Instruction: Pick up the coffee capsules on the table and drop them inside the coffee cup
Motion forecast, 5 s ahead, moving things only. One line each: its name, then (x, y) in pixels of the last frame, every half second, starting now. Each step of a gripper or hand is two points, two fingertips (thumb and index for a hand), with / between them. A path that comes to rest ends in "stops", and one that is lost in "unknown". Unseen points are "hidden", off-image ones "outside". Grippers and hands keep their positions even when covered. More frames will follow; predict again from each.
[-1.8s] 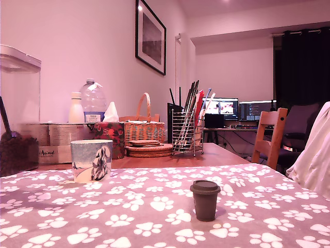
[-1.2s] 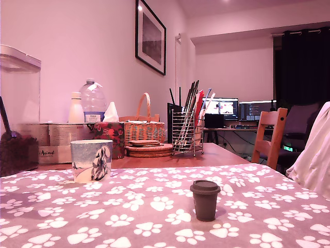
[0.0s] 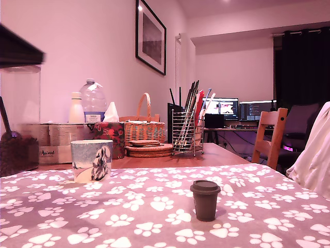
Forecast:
dark brown coffee capsule: (205, 200) (205, 200) (205, 200) (205, 200) (205, 200) (205, 200) (205, 200) (205, 200) (205, 200) (203, 200) (211, 194)
gripper: (48, 61)/(48, 60) (93, 106)/(94, 105) (111, 146)/(126, 142) (120, 157)/(137, 154) (134, 183)/(152, 185) (163, 190)/(184, 194) (180, 194)/(203, 197) (202, 202)/(226, 206) (202, 212)/(221, 217) (205, 213)/(217, 216) (215, 208)/(226, 210)

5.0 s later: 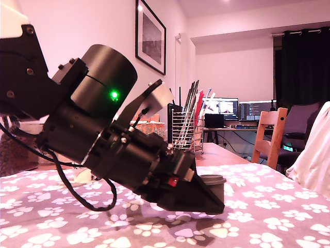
dark brown coffee capsule: (211, 194) (200, 155) (166, 124) (129, 109) (94, 110) (70, 108) (68, 97) (77, 102) (85, 114) (88, 124) (89, 130)
gripper: (215, 208)/(226, 210) (200, 168)/(211, 167) (166, 133)/(175, 131) (130, 120)/(138, 118) (97, 121)/(105, 120) (64, 118)/(72, 116) (66, 113)/(74, 111) (76, 110)/(85, 108) (85, 118)/(93, 116) (89, 137)/(98, 135) (86, 142)/(94, 140)

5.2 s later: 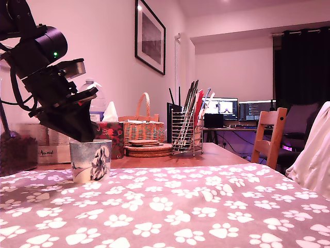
cream coffee capsule: hidden hidden hidden hidden hidden (168, 206) (144, 189) stops
cream capsule lid: hidden hidden hidden hidden hidden (188, 197) (175, 193) stops
human hand: outside outside outside outside outside (193, 124)/(181, 225) (233, 80)/(245, 92) outside outside outside outside
gripper: (84, 142)/(95, 140) (85, 142)/(95, 140) (91, 134)/(91, 134) (90, 91)/(90, 90) (75, 91)/(75, 91) (51, 113)/(51, 113) (48, 115)/(48, 115) (74, 98)/(74, 98) (90, 108)/(90, 108) (92, 123)/(92, 123) (100, 153)/(100, 153)

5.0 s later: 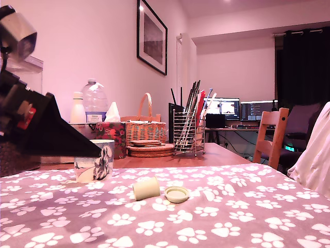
cream coffee capsule: (146, 189) (146, 189) (146, 189) (146, 189) (146, 189) (146, 189) (147, 189) (147, 188) (148, 186) (145, 170) (135, 133)
gripper: (100, 153)/(100, 153) (102, 149)/(107, 149) (106, 126)/(119, 125) (114, 132)/(128, 133) (120, 154)/(135, 157) (141, 169)/(156, 172) (143, 187)/(157, 190) (145, 197)/(155, 199) (147, 196)/(154, 198) (146, 176)/(152, 176) (134, 136)/(140, 135)

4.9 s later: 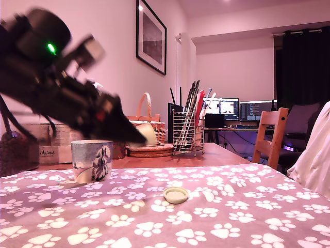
cream coffee capsule: (143, 135) (104, 126) (72, 118) (73, 112) (80, 99) (83, 115) (86, 128) hidden hidden hidden hidden
gripper: (140, 146)/(146, 145) (102, 125)/(109, 124) (66, 124)/(75, 123) (69, 118)/(78, 116) (79, 106)/(87, 103) (83, 125)/(91, 123) (81, 135)/(92, 131) (79, 135)/(95, 130) (86, 127)/(87, 127) (81, 90)/(81, 90) (60, 69)/(60, 69)

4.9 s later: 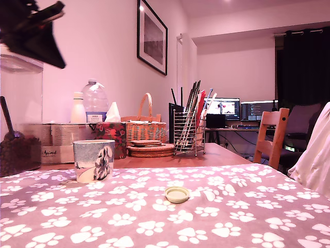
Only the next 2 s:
gripper: (65, 66)/(65, 66) (34, 75)/(34, 74) (2, 75)/(3, 75) outside outside

